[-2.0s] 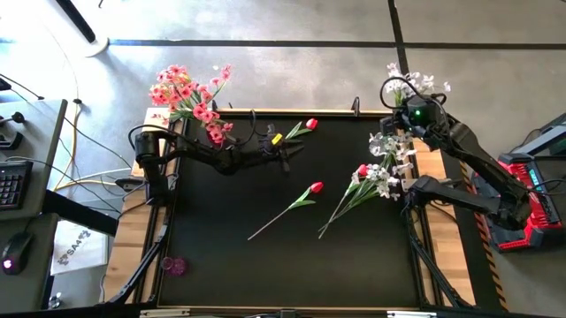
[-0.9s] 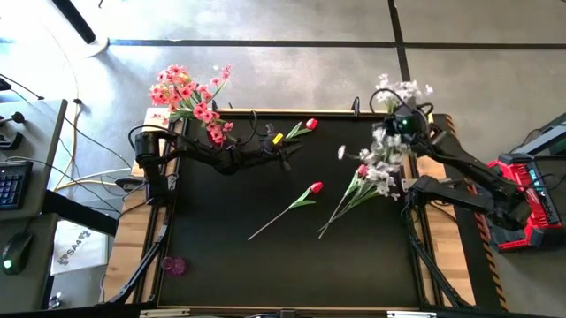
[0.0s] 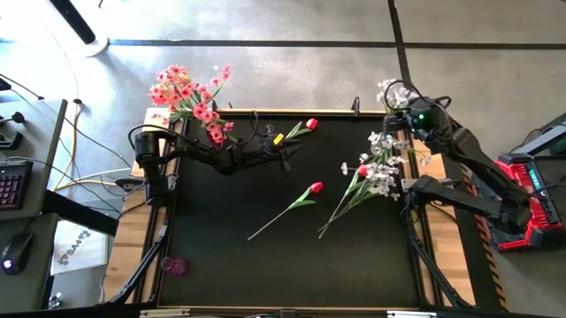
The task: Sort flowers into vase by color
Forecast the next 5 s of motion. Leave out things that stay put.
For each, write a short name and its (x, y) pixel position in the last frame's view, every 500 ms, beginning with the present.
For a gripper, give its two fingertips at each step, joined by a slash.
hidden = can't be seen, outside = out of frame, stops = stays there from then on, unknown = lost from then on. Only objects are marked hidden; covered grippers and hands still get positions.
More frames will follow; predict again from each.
white flower sprig: (386, 148) (385, 149) (389, 151) (392, 153) (380, 151) (373, 148) (367, 143) (361, 128) (362, 116) (361, 112) (367, 106)
right gripper: (386, 126)/(386, 129) (389, 131)/(390, 133) (390, 130)/(391, 133) (398, 136)/(399, 139) (398, 146)/(398, 149) (394, 148)/(395, 151) (390, 145)/(390, 148) (378, 135)/(379, 138) (378, 131)/(379, 133) (374, 129)/(376, 132) (370, 129)/(371, 132)

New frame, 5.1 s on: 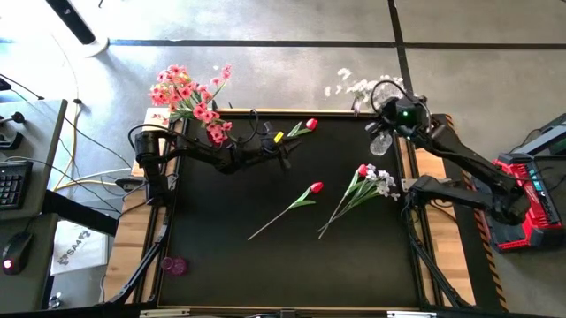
white flower sprig: (369, 104) (374, 105) (380, 106) stops
left gripper: (302, 142)/(301, 140) (301, 144)/(300, 141) (300, 146)/(299, 141) (299, 148)/(299, 141) (300, 153)/(299, 147) (310, 167)/(307, 163) (323, 185)/(321, 180) (331, 199)/(326, 191) (338, 213)/(332, 203) (339, 214)/(336, 210) (337, 209)/(335, 205)
right gripper: (369, 129)/(371, 132) (373, 130)/(376, 135) (378, 131)/(381, 139) (382, 127)/(386, 145) (381, 123)/(388, 152) (375, 131)/(381, 154) (374, 138)/(372, 154) (374, 139)/(370, 154) (373, 141)/(368, 154) (372, 140)/(366, 153) (369, 138)/(364, 151)

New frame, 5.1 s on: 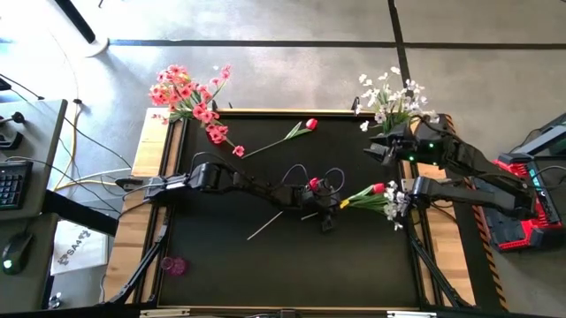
white flower sprig: (371, 204) (360, 181) (357, 167) (353, 152) (354, 149) (358, 153) (360, 152) (371, 144) (396, 127) (400, 116) (401, 109)
red tulip: (350, 200) (345, 186) stops
left gripper: (337, 208)/(335, 204) (333, 194)/(332, 191) (327, 180)/(326, 177) (321, 166)/(321, 163) (323, 161)/(323, 158) (330, 163)/(330, 160) (327, 174)/(326, 165) (322, 182)/(321, 170) stops
right gripper: (369, 138)/(363, 150) (370, 139)/(365, 151) (369, 141)/(366, 155) (368, 143)/(366, 159) (359, 145)/(357, 162) (344, 147)/(343, 163) (344, 154)/(343, 161) (357, 152)/(357, 155) (384, 142)/(384, 144) (385, 136)/(386, 138) (382, 134)/(383, 136)

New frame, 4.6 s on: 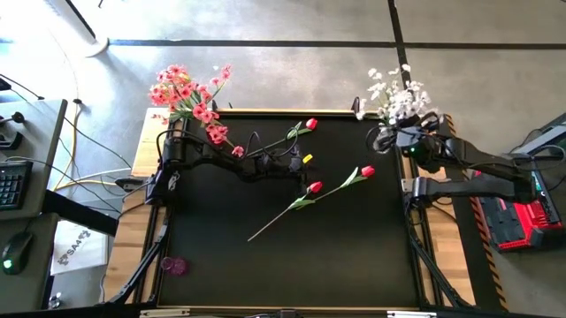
left gripper: (321, 181)/(320, 170) (321, 181)/(320, 170) (321, 182)/(320, 171) (319, 184)/(318, 173) (313, 192)/(312, 179) (306, 198)/(303, 184) (298, 203)/(294, 189) (291, 206)/(287, 195) (285, 208)/(280, 201) stops
right gripper: (384, 135)/(385, 138) (381, 133)/(382, 136) (380, 132)/(381, 135) (377, 132)/(379, 136) (373, 135)/(375, 142) (378, 133)/(377, 144) (383, 131)/(378, 146) (379, 136)/(375, 152) (375, 142)/(371, 158) (369, 147)/(365, 163) (362, 151)/(358, 167)

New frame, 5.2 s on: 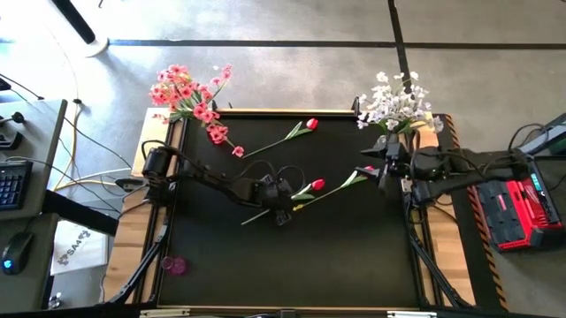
red tulip: (290, 199) (305, 185) (310, 185) (312, 187) (302, 183) (299, 183) (298, 184) (297, 185) (295, 184) (294, 182) (284, 179)
left gripper: (282, 205)/(280, 202) (296, 193)/(294, 190) (300, 192)/(298, 189) (301, 192)/(300, 190) (291, 188)/(289, 186) (287, 188)/(286, 185) (286, 188)/(285, 185) (285, 188)/(284, 185) (284, 188)/(283, 185) (283, 186)/(282, 184) (278, 184)/(276, 181)
right gripper: (360, 152)/(356, 169) (349, 163)/(345, 181) (341, 169)/(336, 186) (341, 183)/(331, 197) (331, 193)/(318, 207) (323, 198)/(310, 211) (316, 201)/(304, 213) (312, 202)/(301, 215) stops

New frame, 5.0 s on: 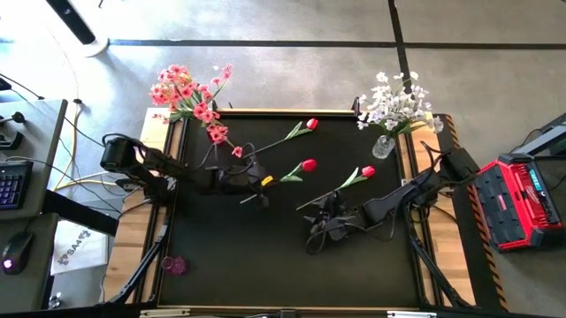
red tulip: (284, 179) (277, 185) (273, 195) (272, 196) (273, 197) (272, 215) (272, 215) (272, 215) (273, 216) (273, 215) (275, 208)
left gripper: (278, 184)/(276, 181) (272, 190)/(271, 187) (268, 200)/(268, 197) (269, 201)/(269, 198) (267, 209)/(269, 199) (273, 221)/(277, 204) (273, 222)/(276, 207) (272, 223)/(274, 209) (273, 221)/(272, 217) (273, 219)/(272, 216) (276, 212)/(274, 208)
right gripper: (312, 202)/(303, 216) (289, 192)/(285, 208) (279, 191)/(275, 208) (273, 196)/(272, 202) (275, 198)/(274, 201) (279, 211)/(279, 214) (277, 210)/(277, 213) (275, 209)/(275, 212) (276, 211)/(276, 214) (277, 208)/(277, 215) (279, 199)/(279, 216)

